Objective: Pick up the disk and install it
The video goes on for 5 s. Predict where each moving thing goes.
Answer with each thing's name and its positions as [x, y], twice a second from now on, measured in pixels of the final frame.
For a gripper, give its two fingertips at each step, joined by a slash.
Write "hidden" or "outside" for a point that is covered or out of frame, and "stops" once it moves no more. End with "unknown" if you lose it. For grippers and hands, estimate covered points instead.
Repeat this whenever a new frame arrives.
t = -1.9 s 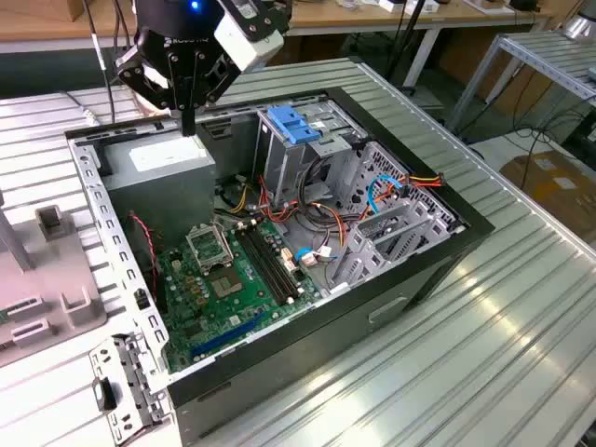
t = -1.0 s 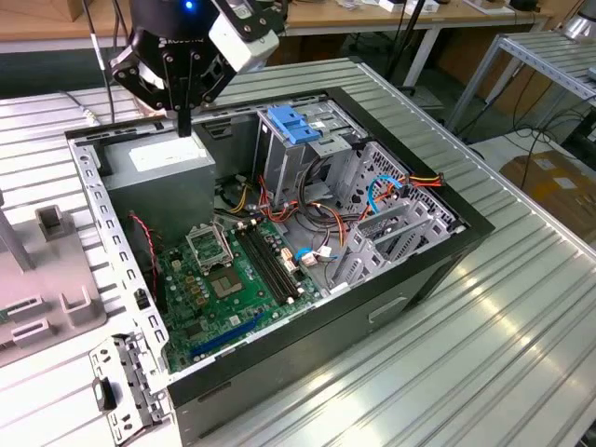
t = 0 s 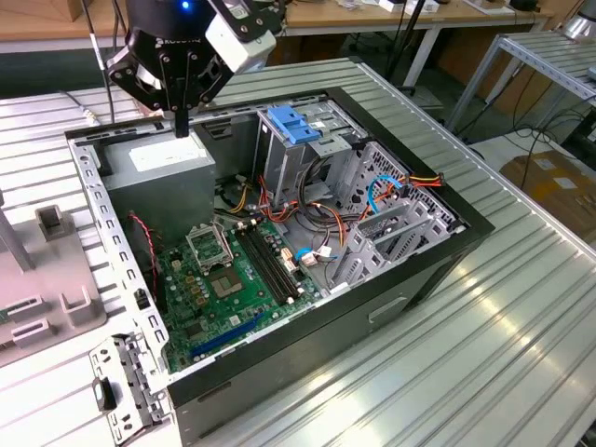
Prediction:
gripper: [182, 134]/[182, 134] [181, 134]/[181, 134] [181, 135]/[180, 135] [180, 135]/[179, 135] [178, 135]/[178, 135] [177, 135]/[176, 135] [175, 136]/[174, 136] [173, 136]/[172, 136] [171, 137]/[170, 137] stops

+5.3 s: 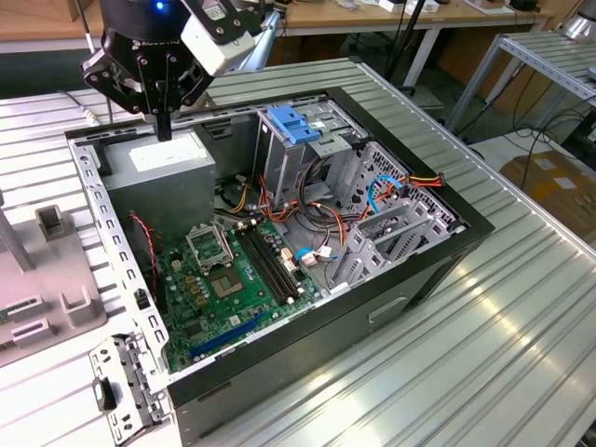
gripper: [165, 138]/[164, 138] [163, 138]/[163, 138] [161, 139]/[161, 139] [159, 139]/[159, 139] [158, 139]/[157, 139] [156, 140]/[155, 140] [155, 140]/[154, 140] [153, 140]/[152, 140] [151, 141]/[150, 141] stops

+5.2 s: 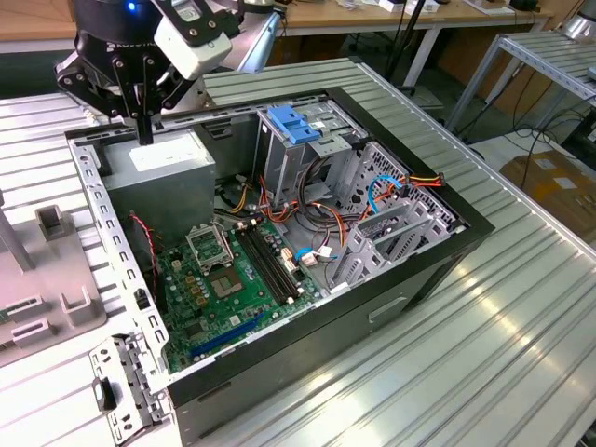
gripper: [147, 142]/[146, 142] [144, 142]/[144, 142] [142, 143]/[142, 143] [140, 143]/[140, 143] [138, 143]/[138, 144] [136, 144]/[135, 144] [133, 145]/[133, 145] [131, 145]/[130, 145] [128, 146]/[128, 146] stops

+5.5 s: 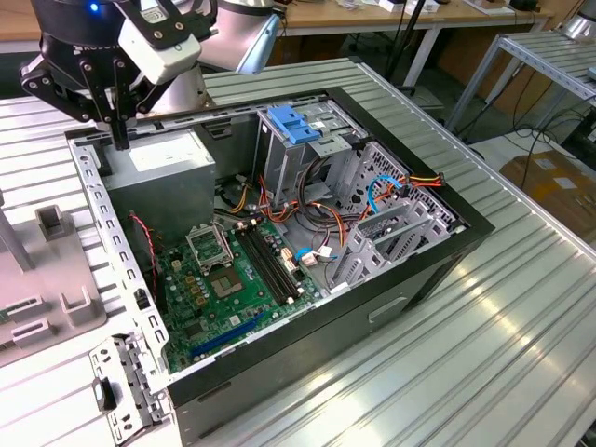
gripper: [123, 147]/[122, 147] [121, 147]/[121, 147] [119, 148]/[119, 148] [118, 148]/[117, 148] [115, 148]/[115, 149] [112, 149]/[112, 149] [109, 150]/[108, 150] [106, 151]/[105, 151] [101, 151]/[101, 152] [98, 152]/[97, 152] [95, 153]/[94, 153]

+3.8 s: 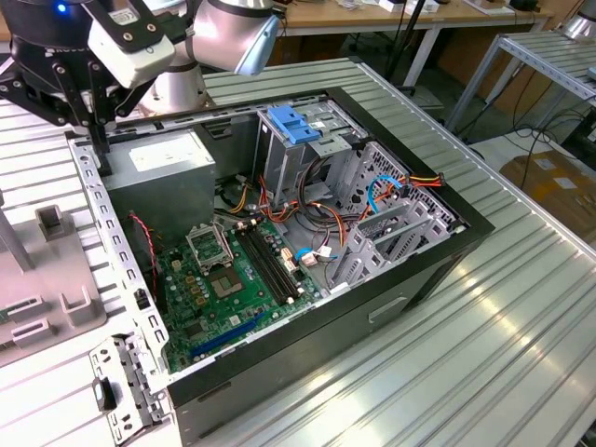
gripper: [104, 151]/[103, 151] [99, 152]/[98, 152] [96, 153]/[96, 153] [93, 153]/[92, 153] [90, 154]/[89, 154] [87, 155]/[86, 155] [83, 155]/[83, 155] [79, 156]/[79, 156] [76, 157]/[75, 157] [71, 158]/[70, 158] [67, 159]/[66, 159]

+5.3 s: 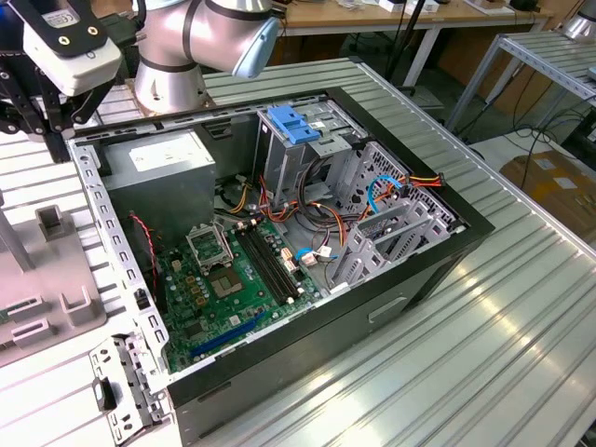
gripper: [63, 160]/[63, 160] [58, 161]/[57, 161] [52, 162]/[51, 162] [48, 163]/[47, 163] [43, 164]/[43, 164] [39, 165]/[38, 165] [32, 166]/[32, 166] [29, 167]/[28, 167] [25, 168]/[25, 168] [21, 169]/[21, 169] [17, 169]/[17, 170]

